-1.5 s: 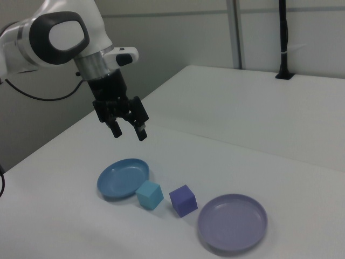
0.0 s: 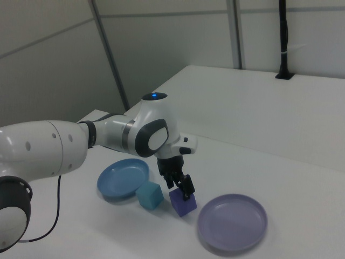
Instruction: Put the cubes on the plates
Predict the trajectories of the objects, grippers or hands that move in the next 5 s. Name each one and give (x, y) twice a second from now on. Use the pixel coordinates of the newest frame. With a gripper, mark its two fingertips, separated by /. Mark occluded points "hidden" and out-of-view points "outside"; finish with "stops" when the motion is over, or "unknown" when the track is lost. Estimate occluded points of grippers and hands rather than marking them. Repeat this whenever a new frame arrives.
purple cube: (183, 201) (182, 201) (180, 200) (186, 196) (193, 190) (212, 201) (233, 217) stops
light blue cube: (149, 195) (149, 195) (149, 195) (149, 195) (149, 195) (149, 195) (149, 195) (149, 195) (149, 195) (146, 194) (139, 187)
gripper: (187, 201)/(172, 189) (184, 203)/(174, 194) (187, 202)/(171, 190) (188, 209)/(173, 198) (191, 199)/(181, 191) (228, 213)/(219, 201) (231, 214)/(216, 198) (181, 186)/(164, 176) (160, 190)/(141, 184) (157, 198)/(142, 194) (150, 180)/(138, 176)

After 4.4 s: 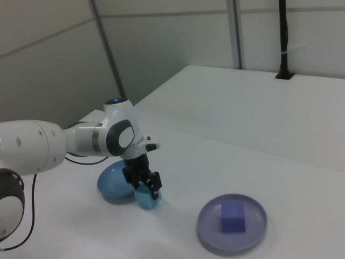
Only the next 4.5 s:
light blue cube: (148, 195) (141, 189) (134, 182) (127, 176) stops
gripper: (156, 198)/(140, 193) (155, 186)/(143, 182) (127, 165)/(116, 161) (134, 172)/(118, 167) (130, 153)/(114, 147) (150, 166)/(133, 157) (161, 170)/(142, 156) (162, 167)/(142, 154) (165, 165)/(146, 152) (168, 163)/(148, 150)

